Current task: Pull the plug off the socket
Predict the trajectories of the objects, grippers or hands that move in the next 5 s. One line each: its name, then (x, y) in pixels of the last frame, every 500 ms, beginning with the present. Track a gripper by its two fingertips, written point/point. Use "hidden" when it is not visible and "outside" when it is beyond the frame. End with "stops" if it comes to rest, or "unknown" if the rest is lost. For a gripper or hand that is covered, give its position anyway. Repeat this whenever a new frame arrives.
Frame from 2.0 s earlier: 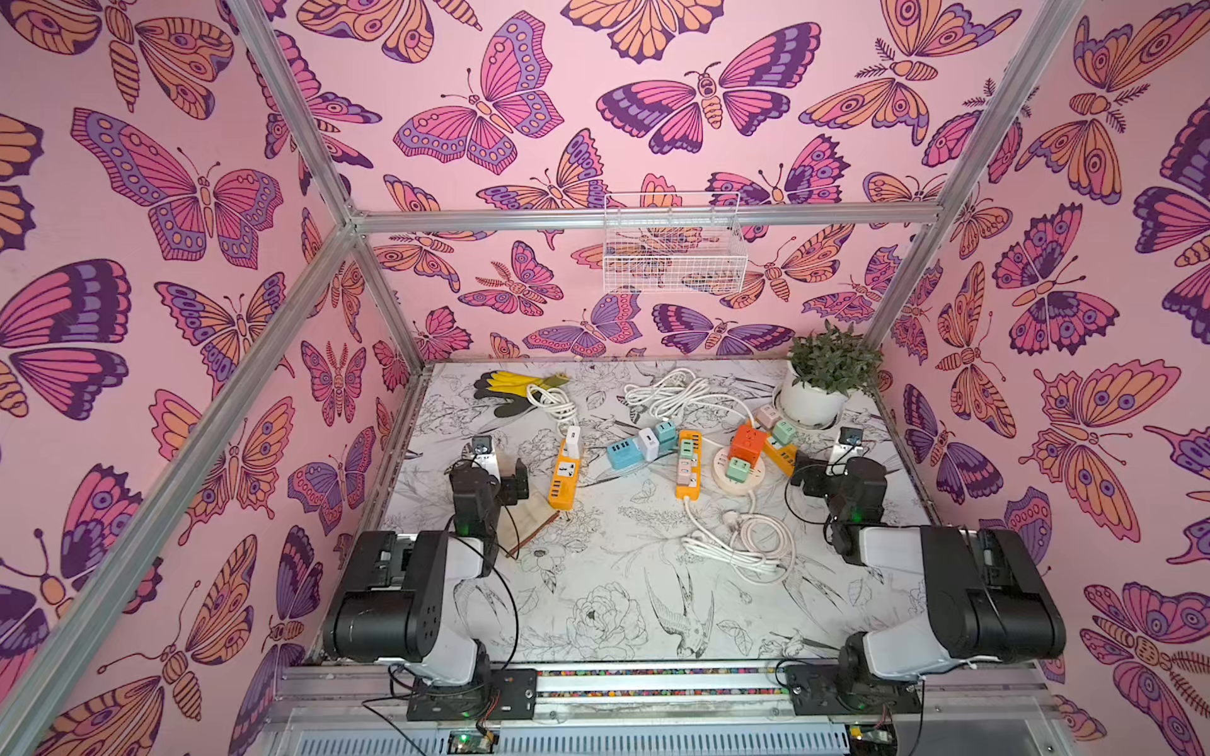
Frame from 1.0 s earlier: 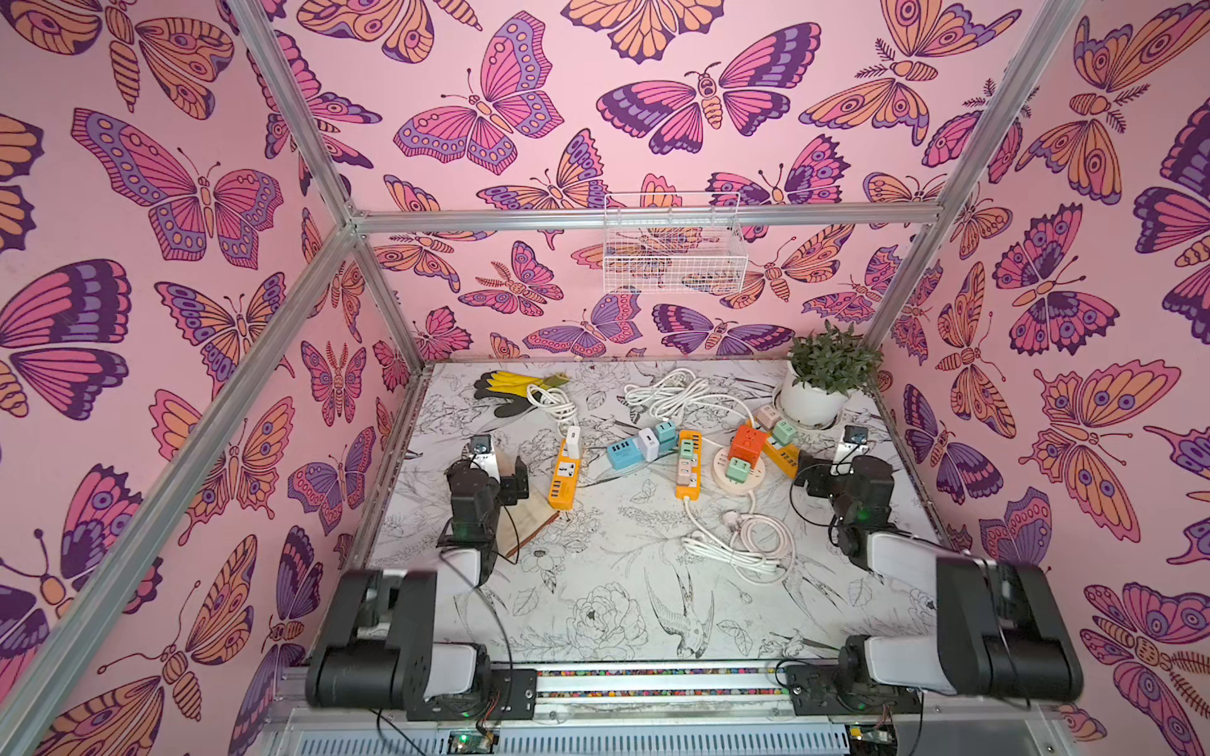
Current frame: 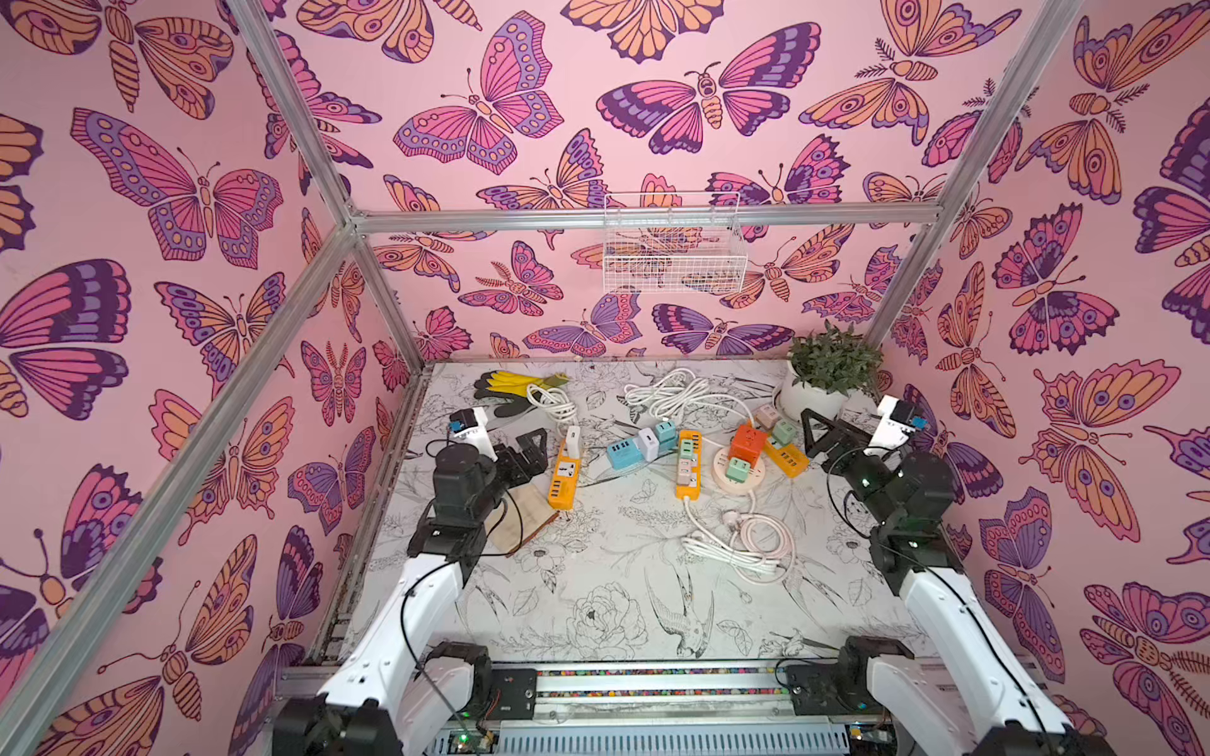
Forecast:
orange power strip with white sockets: (563, 478) (563, 478) (563, 478) (562, 477) (571, 493) (605, 545) (631, 559) stops
white plug adapter: (571, 442) (571, 442) (571, 442) hidden hidden hidden (637, 516) (637, 516) hidden hidden hidden
small white cord coil: (552, 403) (552, 403) (552, 403) (552, 403) (561, 413) (588, 457) (595, 468) stops
robot's left gripper: (505, 446)/(544, 432) (529, 469)/(574, 465) (539, 475)/(582, 476) (548, 482)/(580, 484) (559, 493)/(585, 493) (597, 554)/(623, 559) (619, 558)/(654, 566) (566, 546)/(597, 535) (582, 552)/(606, 537) (582, 551)/(605, 538) (603, 564)/(622, 554)
robot's right gripper: (804, 412)/(834, 422) (683, 435)/(710, 432) (677, 444)/(709, 441) (680, 445)/(712, 443) (685, 451)/(718, 448) (694, 464)/(727, 460) (695, 471)/(727, 465) (655, 508)/(684, 496) (623, 493)/(666, 488) (627, 512)/(654, 509) (629, 516)/(649, 513)

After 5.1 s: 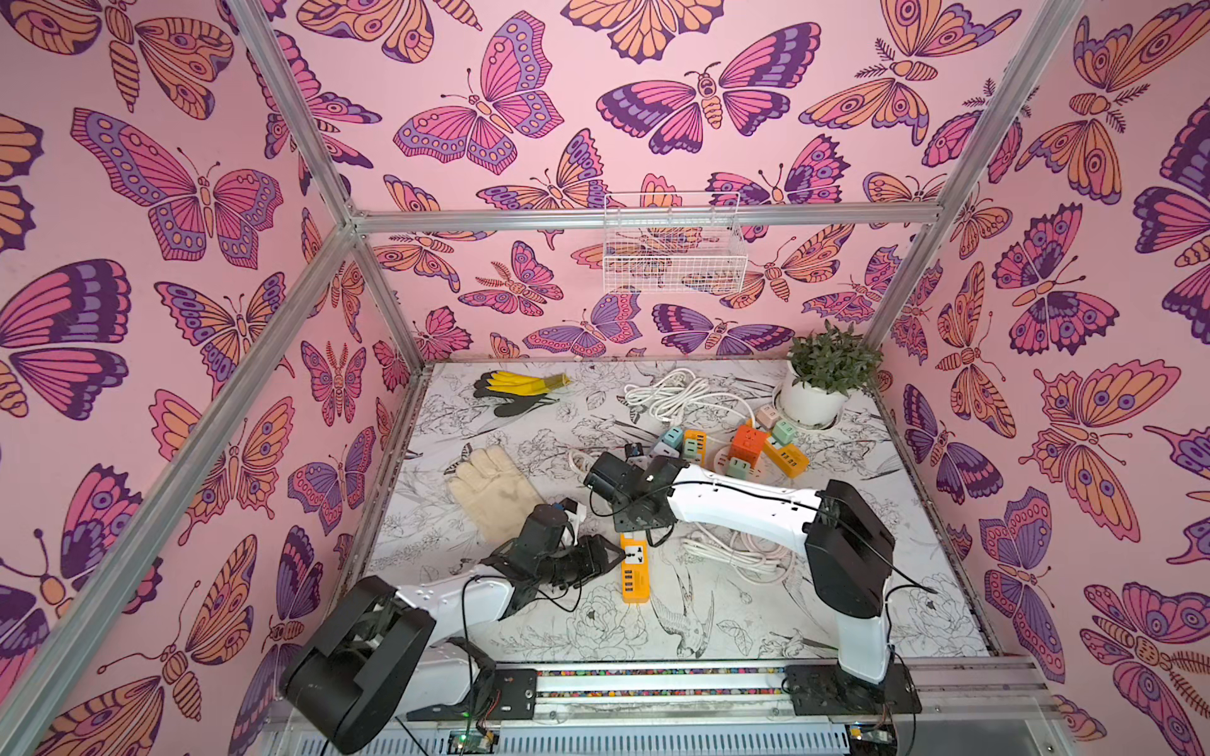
white plug adapter: hidden hidden hidden hidden hidden hidden hidden hidden hidden (656, 522) (585, 533)
robot's left gripper: (607, 565)/(624, 555) (616, 564)/(628, 556) (618, 562)/(629, 554) (619, 562)/(630, 554) (622, 562)/(632, 555) (622, 558)/(632, 551) (622, 557)/(632, 550) (623, 559)/(633, 552) (614, 555)/(629, 546) (559, 498)/(595, 503) (537, 495)/(575, 495)
robot's right gripper: (629, 515)/(648, 513) (630, 518)/(644, 516) (636, 515)/(650, 514) (630, 516)/(644, 513) (631, 518)/(645, 515) (635, 515)/(649, 513) (635, 512)/(649, 510) (607, 504)/(622, 500) (662, 504)/(676, 501) (661, 511)/(670, 510) (575, 523)/(584, 524)

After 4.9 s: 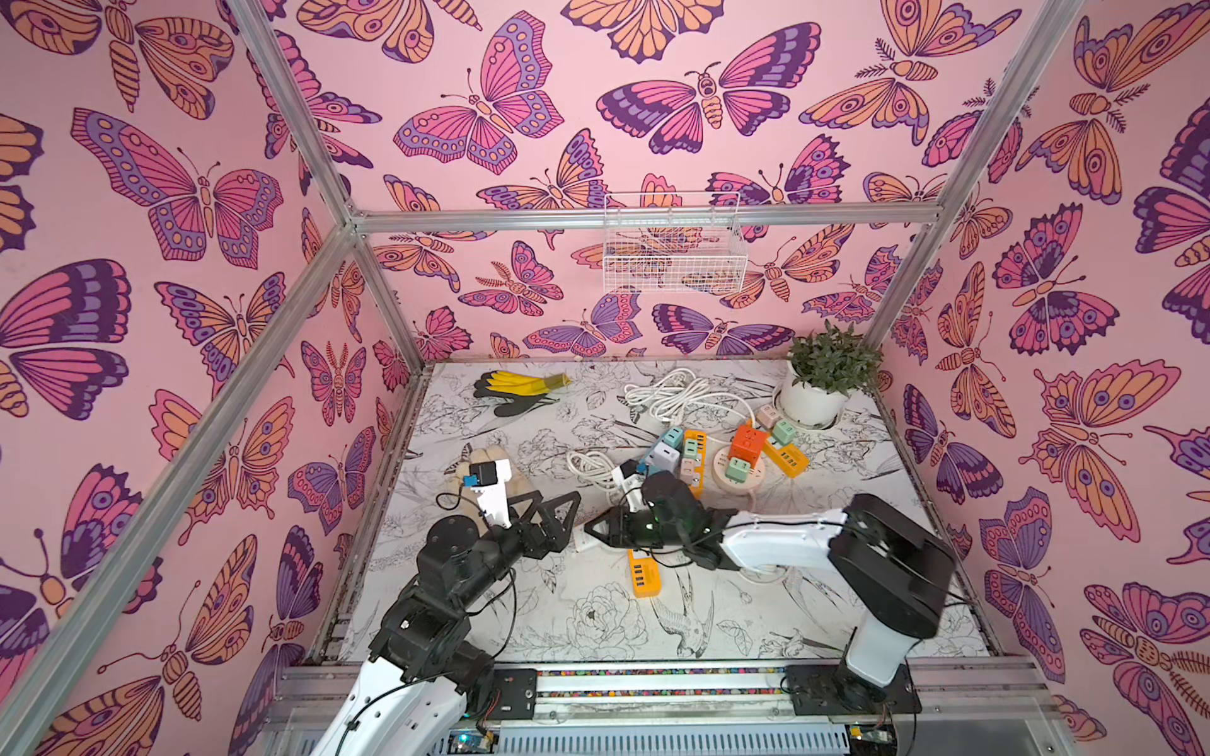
orange power strip with white sockets: (641, 552) (641, 552) (641, 552) (641, 552) (641, 552) (641, 552) (617, 515) (588, 468) (590, 458) stops
white plug adapter: (590, 537) (563, 518) hidden (539, 514) (539, 514) (539, 514) (539, 514) (539, 514) (539, 514) (539, 514) hidden
small white cord coil: (596, 469) (596, 469) hidden (596, 469) (596, 469) (596, 469) (579, 443) (557, 410) stops
robot's left gripper: (540, 493)/(577, 494) (531, 499)/(568, 498) (528, 500)/(565, 500) (541, 492)/(571, 496) (615, 540)/(654, 538) (619, 540)/(661, 543) (617, 538)/(643, 540) (578, 459)/(602, 456) (575, 432)/(609, 431) (618, 452)/(647, 467) (635, 470)/(660, 490)
robot's right gripper: (586, 527)/(594, 528) (555, 514)/(565, 517) (524, 511)/(553, 513) (629, 500)/(664, 482) (740, 471)/(777, 476) (749, 482)/(785, 489) (753, 483)/(788, 490) (749, 491)/(783, 498) (747, 493)/(779, 501) (724, 493)/(745, 498) (726, 491)/(747, 496)

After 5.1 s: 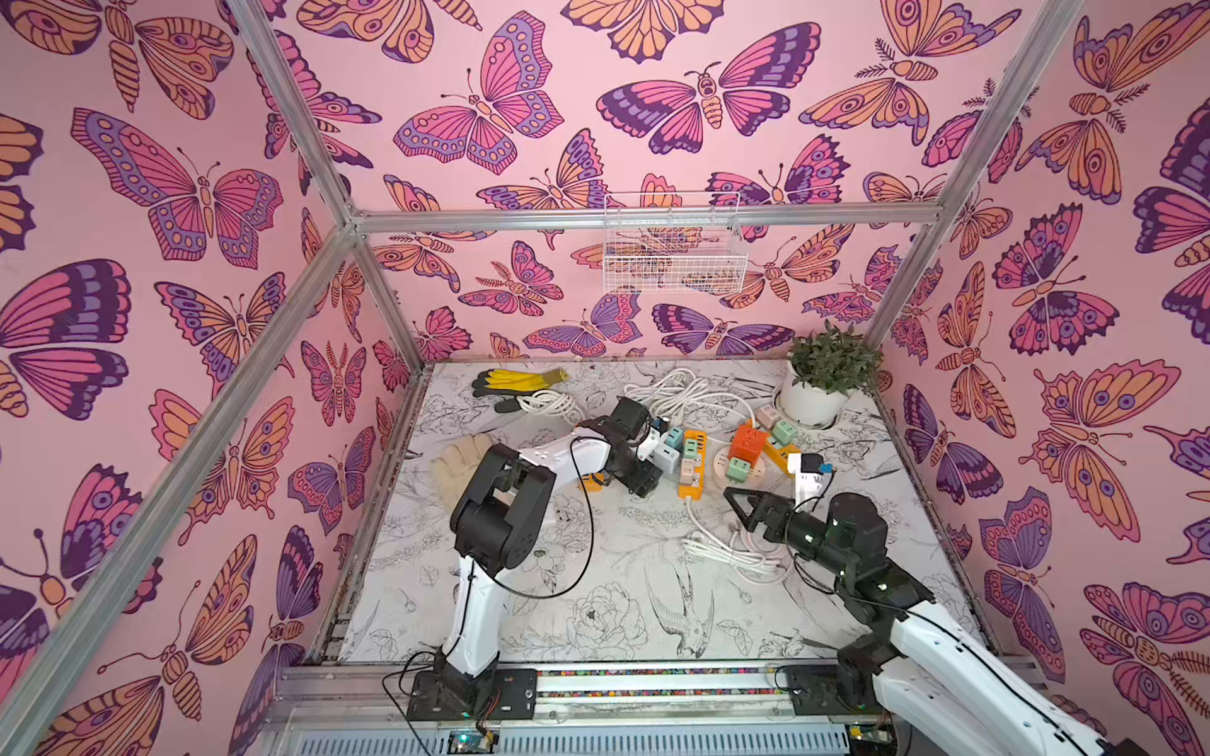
blue power strip: (656, 465) (654, 491) (643, 542) (642, 549) (643, 550) (645, 547) (644, 545) (643, 545) (647, 546) stops
pale lavender plug adapter: (664, 457) (662, 490) hidden (652, 537) (650, 539) (651, 536) (650, 534) (649, 533) (652, 535) stops
orange power strip with pastel plugs: (692, 463) (690, 490) (700, 516) (700, 516) (700, 516) hidden hidden (703, 516) stops
long white cord bundle: (732, 552) (735, 573) (749, 603) stops
robot's left gripper: (633, 468)/(658, 487) (631, 505)/(651, 519) (617, 561)/(641, 573) (617, 565)/(651, 590) (607, 566)/(639, 592) (621, 554)/(650, 574) stops
robot's right gripper: (726, 491)/(748, 497) (733, 487)/(756, 493) (677, 524)/(704, 517) (662, 537)/(687, 516) (655, 548)/(672, 529) (651, 553)/(662, 540) stops

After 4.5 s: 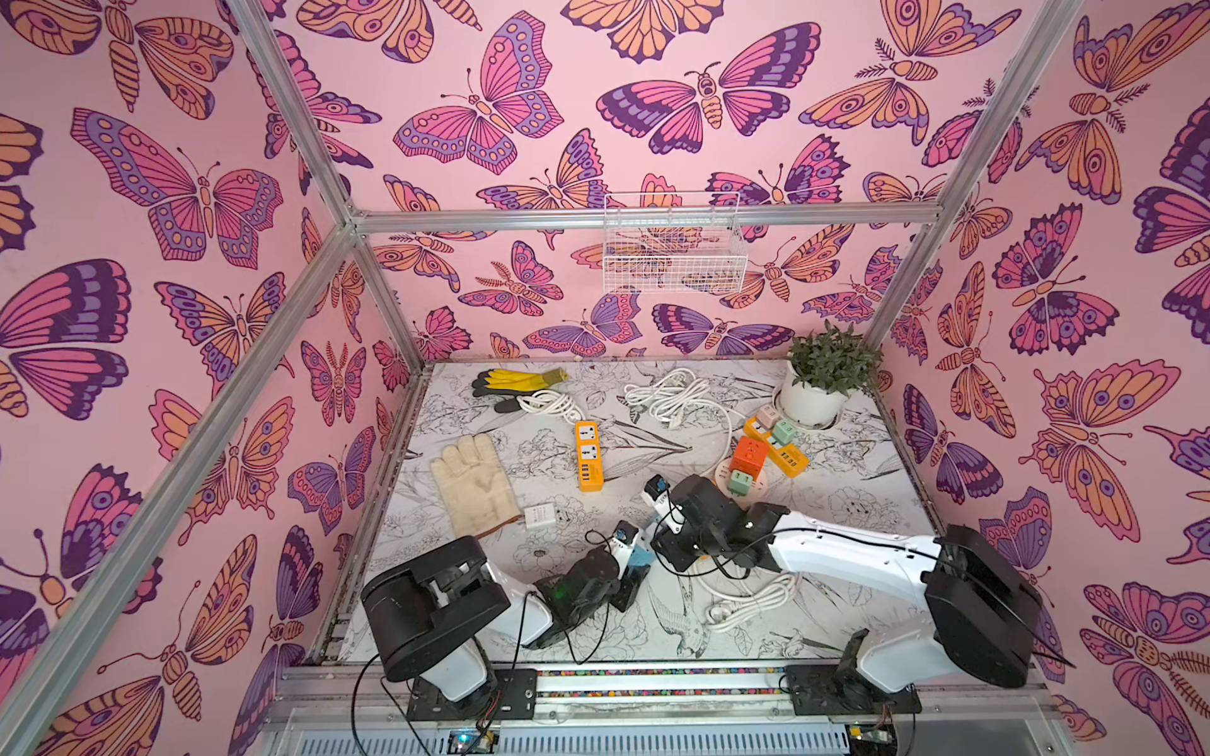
robot's left gripper: (625, 553)/(647, 568) (626, 553)/(647, 569) (631, 560)/(652, 576) (630, 557)/(650, 573) (608, 555)/(636, 576) (581, 548)/(610, 553) (613, 561)/(638, 565) (616, 555)/(635, 557) (597, 565)/(624, 570) (604, 566)/(634, 597) (615, 561)/(635, 583)

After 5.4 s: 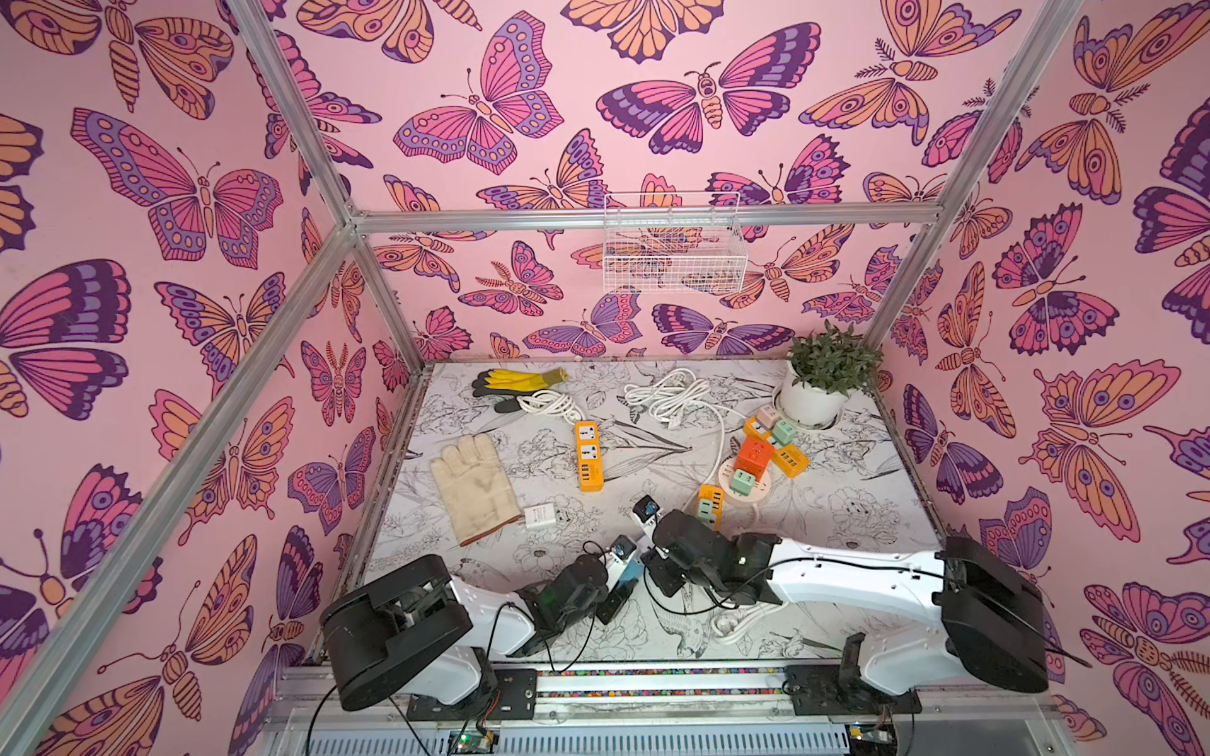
pale lavender plug adapter: (647, 548) (660, 541) (660, 535) (600, 525) (537, 543) (534, 552) (546, 552) stops
robot's left gripper: (616, 562)/(635, 581) (612, 558)/(640, 585) (579, 499)/(620, 513) (525, 468)/(565, 461) (496, 480)/(540, 472) (494, 484)/(538, 476) (518, 486)/(556, 487) (596, 505)/(624, 517) (618, 547)/(653, 584) (613, 551)/(642, 586) (618, 554)/(636, 575)
robot's right gripper: (642, 560)/(653, 550) (657, 554)/(669, 545) (676, 534)/(686, 527) (588, 512)/(597, 510) (529, 534)/(539, 533) (527, 546)/(542, 542) (560, 525)/(584, 509) (675, 536)/(713, 504) (703, 529)/(739, 503) (683, 541)/(712, 509) (670, 543)/(696, 513)

